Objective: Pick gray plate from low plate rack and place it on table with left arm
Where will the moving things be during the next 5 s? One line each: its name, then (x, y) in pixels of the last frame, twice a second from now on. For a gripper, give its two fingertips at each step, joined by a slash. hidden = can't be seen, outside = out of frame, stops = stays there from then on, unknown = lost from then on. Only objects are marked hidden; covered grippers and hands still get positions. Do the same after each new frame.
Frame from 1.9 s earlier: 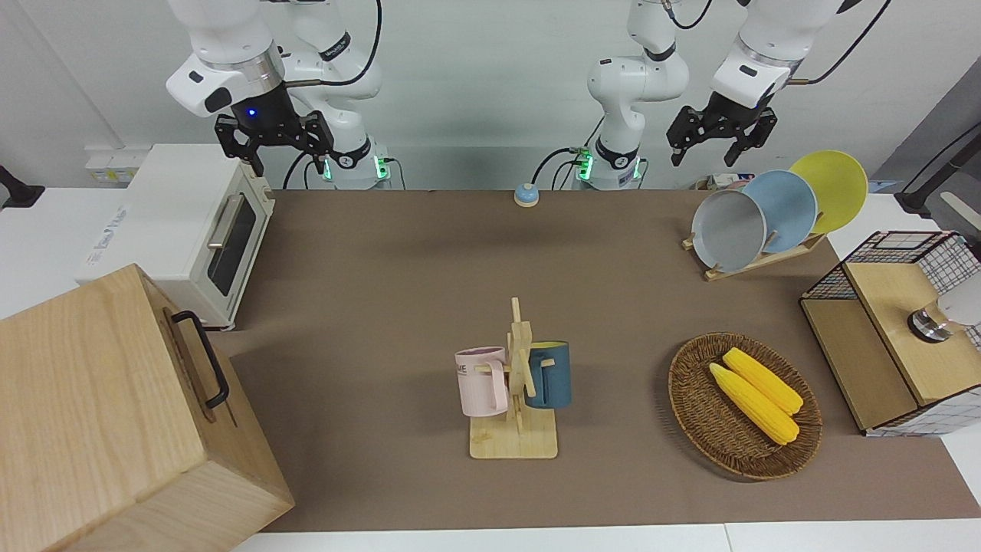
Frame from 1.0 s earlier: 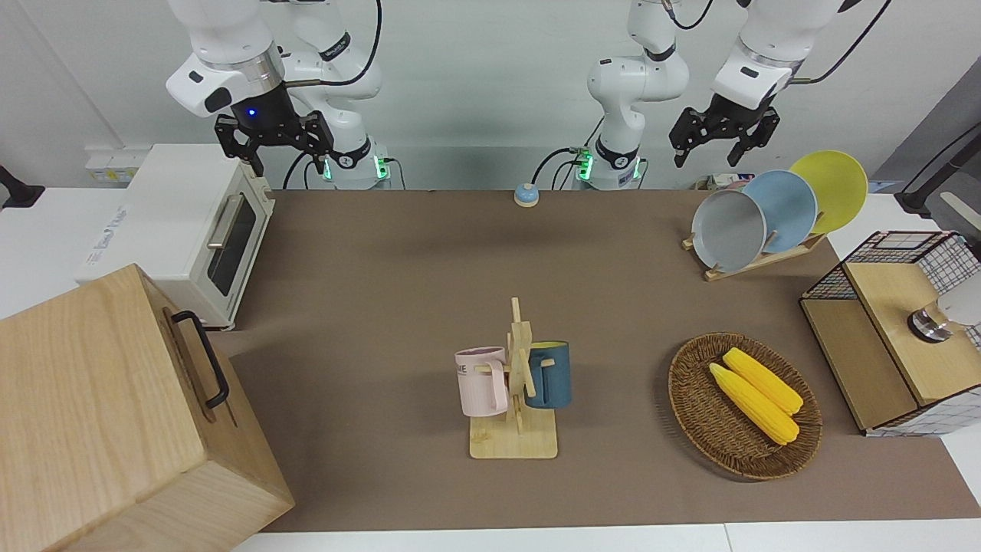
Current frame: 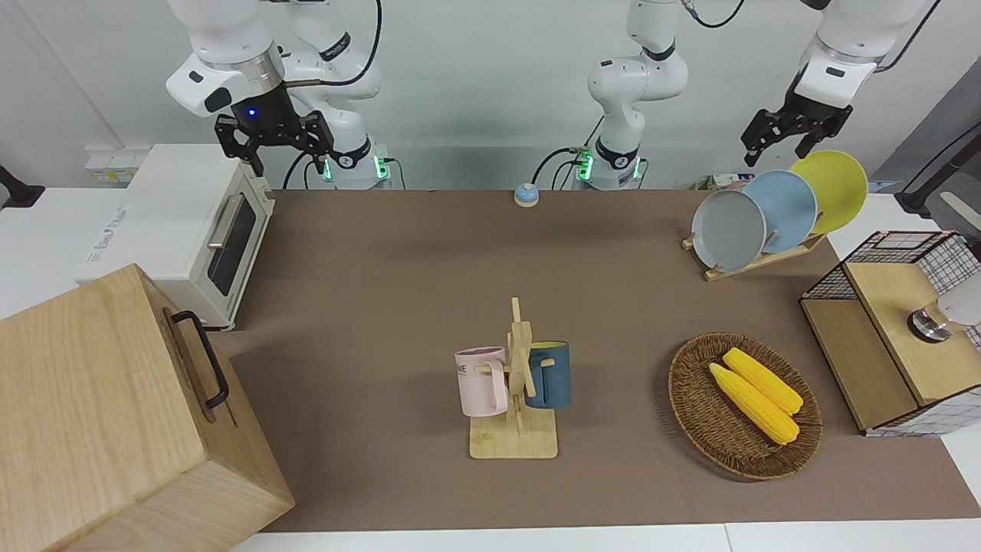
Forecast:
gray plate: (730, 230) (730, 230) (730, 230) (730, 230) (730, 230) (730, 230) (730, 230) (730, 230) (730, 229) (730, 225) (739, 212)
robot's left gripper: (751, 163)/(797, 155) (764, 168)/(809, 160) (749, 182)/(793, 174) (745, 195)/(787, 187) (744, 206)/(785, 197) (737, 214)/(776, 205) (732, 219)/(770, 210) (733, 221)/(760, 215) (742, 221)/(746, 220) (743, 216)/(747, 215) (753, 201)/(757, 201)

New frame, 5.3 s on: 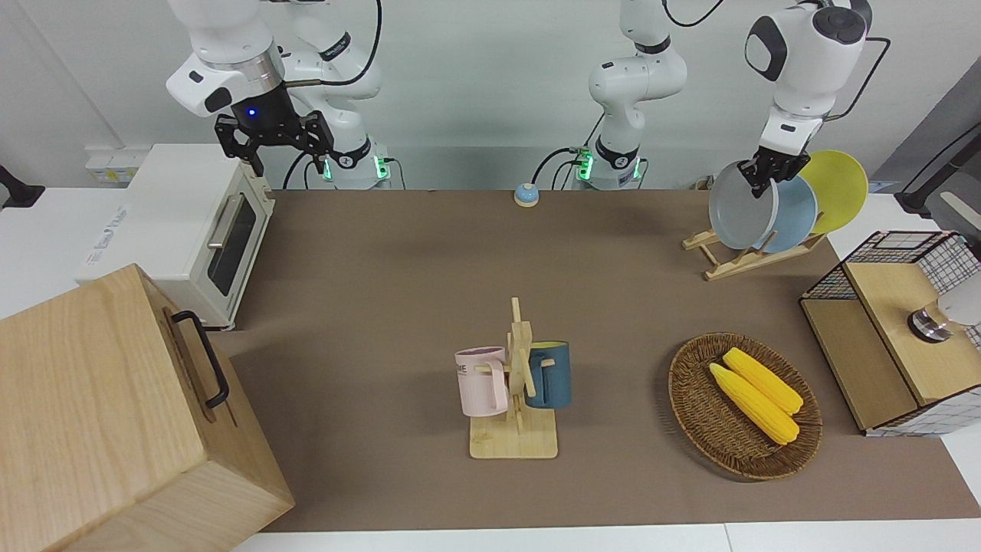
gray plate: (743, 205) (723, 203) (702, 201) (680, 203) (657, 204) (637, 207) (629, 217) (622, 224) (621, 229) stops
robot's left gripper: (757, 194)/(761, 193) (748, 189)/(751, 188) (716, 192)/(719, 191) (685, 193)/(689, 193) (665, 198)/(668, 199) (655, 204)/(658, 205) (644, 216)/(648, 216) (638, 223)/(641, 224) (637, 227)/(640, 228) (637, 228)/(640, 229) (630, 225)/(652, 232)

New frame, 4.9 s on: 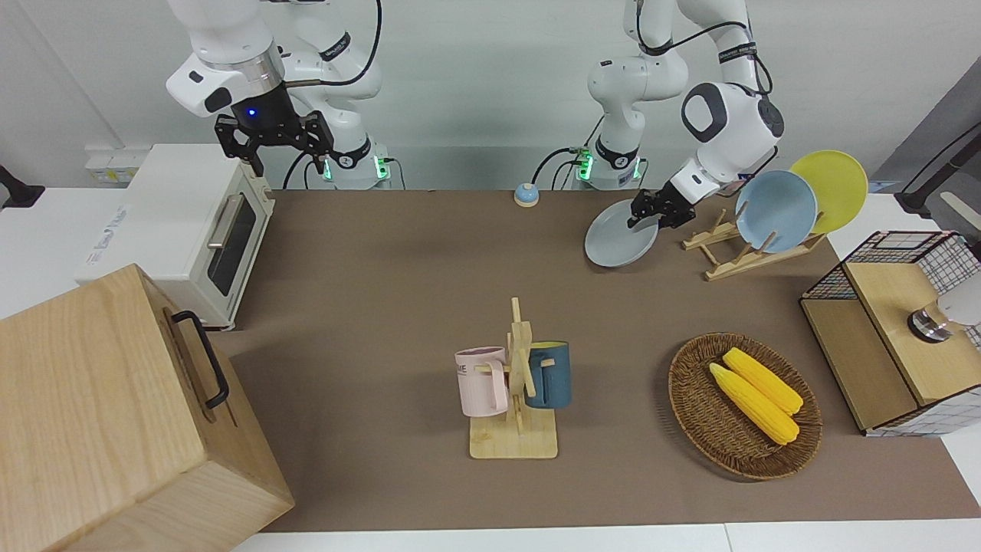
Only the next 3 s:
robot's left gripper: (631, 226)/(650, 232) (635, 223)/(667, 233) (654, 217)/(689, 225) (682, 193)/(721, 197) (700, 167)/(743, 171) (717, 159)/(763, 160) (713, 159)/(761, 158)

